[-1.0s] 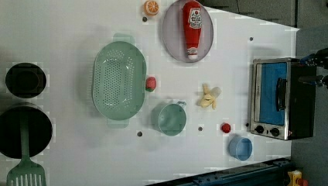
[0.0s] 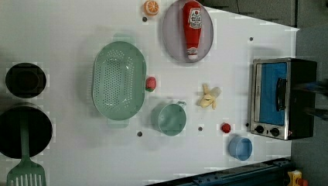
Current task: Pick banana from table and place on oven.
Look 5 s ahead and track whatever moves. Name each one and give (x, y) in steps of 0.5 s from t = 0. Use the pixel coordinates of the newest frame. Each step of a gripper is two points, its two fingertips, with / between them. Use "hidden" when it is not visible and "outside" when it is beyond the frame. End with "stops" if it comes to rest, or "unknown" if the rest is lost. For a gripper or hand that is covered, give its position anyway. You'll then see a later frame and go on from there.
peeled toy banana: (209, 97) (209, 97) (209, 97) (208, 102) (209, 102) (237, 104) (277, 107) (309, 101) (315, 107) (313, 118) (304, 125)
black robot gripper: (293, 87)/(303, 110) (228, 96)/(241, 113) (217, 91)/(228, 106) (208, 93)/(218, 105) (207, 94)/(216, 101) (234, 94)/(244, 101) (272, 95)/(283, 101) (306, 89)/(316, 95) (311, 95)/(323, 100) (315, 106)/(326, 115) (317, 106)/(326, 123)

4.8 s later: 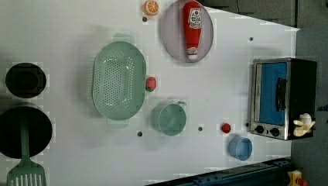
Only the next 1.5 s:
black robot gripper: (317, 109)/(326, 126) (318, 101)/(326, 118) (319, 94)/(326, 111) outside

